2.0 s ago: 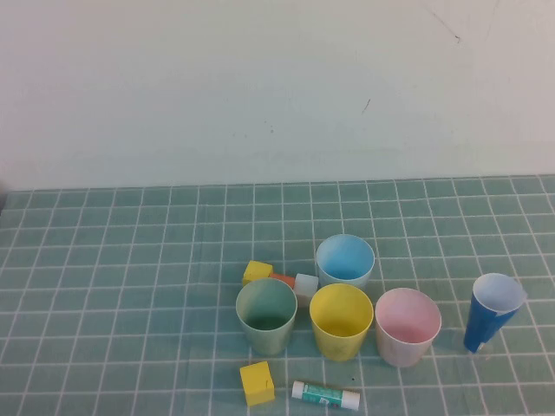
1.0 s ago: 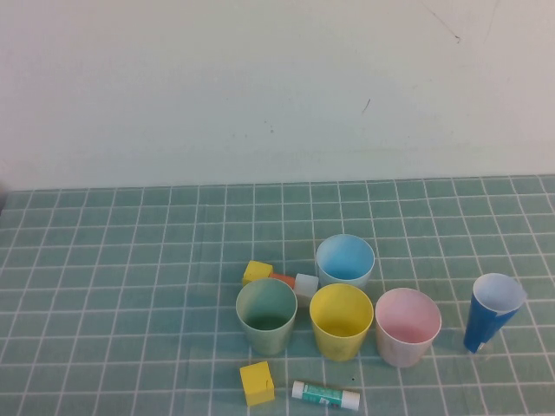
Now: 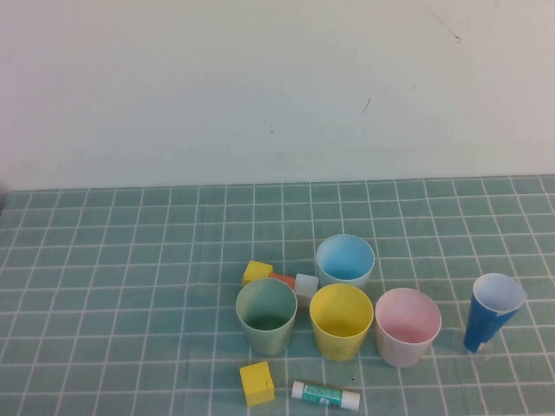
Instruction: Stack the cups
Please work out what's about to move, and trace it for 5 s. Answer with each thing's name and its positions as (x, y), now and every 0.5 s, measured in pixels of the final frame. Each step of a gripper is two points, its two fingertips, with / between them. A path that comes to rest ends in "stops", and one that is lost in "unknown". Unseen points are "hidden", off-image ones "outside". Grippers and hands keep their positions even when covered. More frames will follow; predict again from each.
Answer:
green cup: (266, 315) (266, 315) (266, 315) (266, 315) (266, 315) (265, 313) (264, 310) (263, 306) (302, 289) (331, 289) (343, 313)
robot's left gripper: outside outside outside (15, 362)/(15, 362) (147, 265)/(147, 265) (230, 279)/(231, 280) (245, 297)/(284, 314) (269, 310)/(270, 310) (314, 260)/(315, 260) (336, 301)/(336, 301) (332, 287)/(351, 297)

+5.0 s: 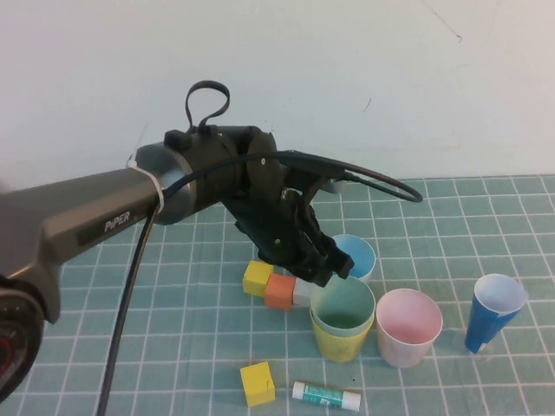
light blue cup: (345, 269) (345, 269) (345, 269) (345, 269) (345, 269) (350, 270) (376, 275) (402, 280) (416, 290) (413, 308) (412, 292)
pink cup: (408, 327) (408, 327) (408, 327) (408, 327) (408, 327) (408, 327) (408, 327) (408, 327) (408, 327) (408, 327) (409, 301)
robot's left gripper: (332, 287)/(351, 297) (302, 219)/(302, 219) (193, 345)/(194, 345) (165, 367)/(165, 368) (155, 389)/(155, 389) (151, 389)/(152, 389) (151, 390)/(151, 390) (149, 381)/(149, 381) (151, 380)/(151, 380) (151, 380)/(151, 381) (149, 385)/(149, 386)
robot's right gripper: outside outside outside (457, 235)/(457, 235) (374, 233)/(386, 216) (352, 267)/(372, 248) (397, 219)/(398, 218) (440, 247)/(441, 246) (424, 275)/(429, 269) (412, 310)/(428, 292) (418, 288)/(419, 286)

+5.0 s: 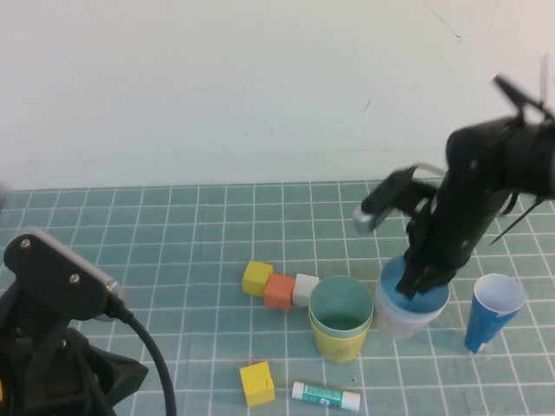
light blue cup: (412, 292) (417, 261) (356, 275) (343, 299) stops
pink cup: (409, 301) (408, 271) (351, 285) (343, 307) stops
robot's left gripper: (149, 385)/(149, 386) (150, 382)/(150, 382) (144, 394)/(144, 395) (143, 394)/(143, 394) (122, 401)/(122, 401) (109, 394)/(109, 394) stops
robot's right gripper: (418, 288)/(419, 286) (416, 249)/(418, 247) (360, 263)/(362, 260) (359, 268)/(371, 252) (411, 176)/(411, 176) outside outside outside outside outside outside

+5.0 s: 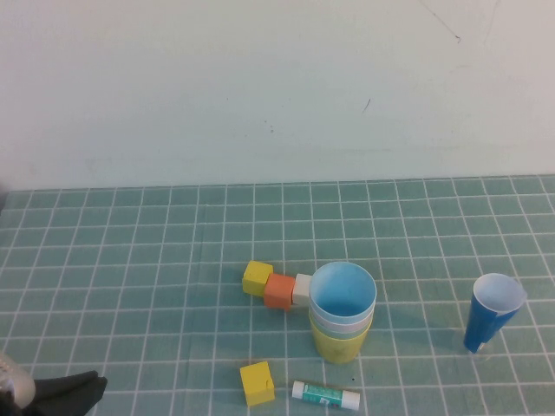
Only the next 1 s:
robot's left gripper: (109, 394)/(110, 394) (107, 396)/(107, 396) outside

